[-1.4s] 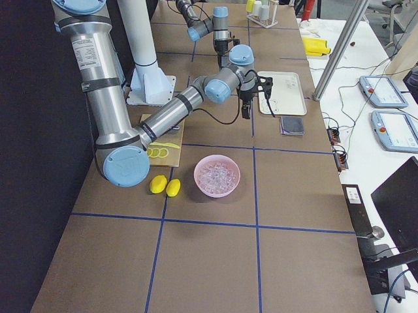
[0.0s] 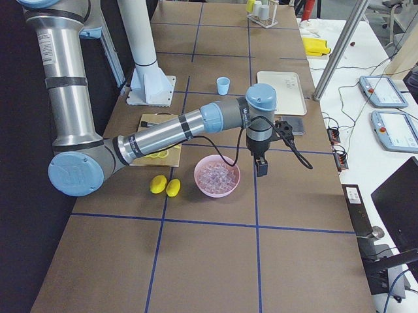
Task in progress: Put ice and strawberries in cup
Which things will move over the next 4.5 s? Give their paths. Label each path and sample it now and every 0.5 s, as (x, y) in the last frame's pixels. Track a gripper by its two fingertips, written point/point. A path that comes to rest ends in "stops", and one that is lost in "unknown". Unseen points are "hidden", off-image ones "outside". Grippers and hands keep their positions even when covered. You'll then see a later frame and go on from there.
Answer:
robot's right gripper: (254, 155)/(259, 174) (252, 167)/(258, 188) (249, 171)/(254, 192) (240, 185)/(245, 207) (234, 191)/(238, 214) stops

